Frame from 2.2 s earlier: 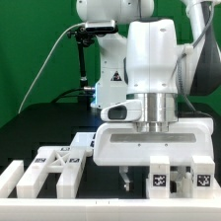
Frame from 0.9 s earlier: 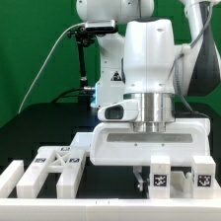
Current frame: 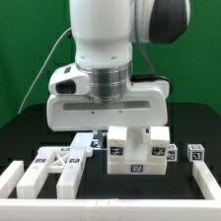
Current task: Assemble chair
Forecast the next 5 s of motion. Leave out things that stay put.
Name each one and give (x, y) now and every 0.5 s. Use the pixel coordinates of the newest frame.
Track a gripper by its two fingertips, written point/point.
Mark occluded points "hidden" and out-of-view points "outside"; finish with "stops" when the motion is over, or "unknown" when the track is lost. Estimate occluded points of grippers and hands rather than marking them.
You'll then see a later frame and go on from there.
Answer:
white chair seat with pegs: (137, 150) (136, 150) (136, 151) (133, 148) (129, 151) (129, 154) (130, 155) (130, 157) stops
gripper: (110, 145)/(112, 145) (112, 142)/(114, 142) (111, 154)/(112, 154) (108, 146)/(110, 146) (103, 150)/(105, 150) (106, 152)/(107, 152) (106, 151)/(107, 151) (98, 152)/(114, 153) (89, 152)/(121, 154) (89, 152)/(121, 154) (82, 155)/(117, 155)

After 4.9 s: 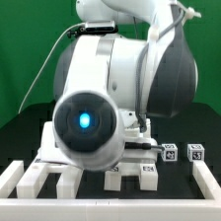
white chair backrest: (54, 168) (54, 168) (54, 168) (54, 168) (54, 168) (53, 168) (52, 168) (51, 168) (48, 150) (60, 125) (83, 111)
gripper: (85, 157)/(119, 157) (67, 143)/(105, 141) (40, 146)/(77, 145) (44, 154)/(79, 154) (46, 167)/(81, 167) (49, 174)/(83, 174) (57, 176)/(77, 176) (59, 176)/(74, 176) (56, 158)/(71, 159) (66, 108)/(82, 107) (97, 112)/(112, 112)

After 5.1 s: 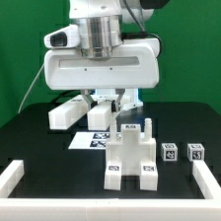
white chair seat with pegs: (131, 157) (131, 157) (131, 157) (131, 157) (131, 157) (129, 157) (127, 157) (124, 158) (122, 159) stops
white chair backrest: (88, 109) (107, 105) (122, 102) (128, 104) (131, 107) (130, 114) (127, 123) (124, 128) (122, 132) stops
gripper: (97, 112)/(112, 112) (130, 99)/(146, 99) (129, 103)/(144, 103) (146, 103)/(161, 103) (146, 106)/(161, 105) (140, 114)/(155, 114) (138, 124)/(153, 125) (134, 130)/(149, 130) (127, 130)/(156, 130) (124, 130)/(158, 130) (126, 126)/(160, 126)

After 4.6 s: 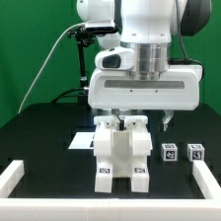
white cube nut: (196, 153) (196, 153) (196, 153) (196, 153) (196, 153) (196, 153) (196, 153) (196, 153) (197, 152) (200, 152) (191, 122)
gripper: (124, 130)/(158, 130) (131, 118)/(165, 119) (168, 81)/(202, 81) (172, 85)/(205, 84) (184, 114)/(216, 114) (186, 123)/(218, 123) (187, 142)/(217, 142) (188, 151)/(217, 151) (194, 152)/(210, 152) (195, 152)/(208, 152) (187, 116)/(201, 116)

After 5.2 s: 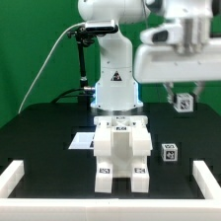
white cube nut: (184, 103) (177, 98) (161, 98) (144, 107) (141, 113) (140, 116) stops
gripper: (172, 98)/(186, 97) (167, 94)/(181, 93) (152, 95)/(166, 94) (132, 110)/(146, 109) (132, 114)/(146, 113) (131, 116)/(146, 116) (126, 116)/(151, 116) (122, 117)/(154, 116) (122, 115)/(154, 114) (131, 115)/(145, 114) (131, 115)/(146, 115)

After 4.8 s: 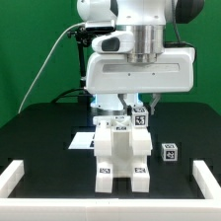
white chair seat with pegs: (122, 159) (123, 159) (124, 159) (126, 160) stops
gripper: (131, 115)/(146, 114) (132, 114)/(146, 115) (134, 114)/(147, 116) (136, 113)/(151, 116) (130, 115)/(163, 115) (129, 117)/(161, 114) (131, 117)/(154, 115) (133, 116)/(153, 116) (134, 115)/(154, 117) (134, 116)/(154, 118) (129, 116)/(162, 116)

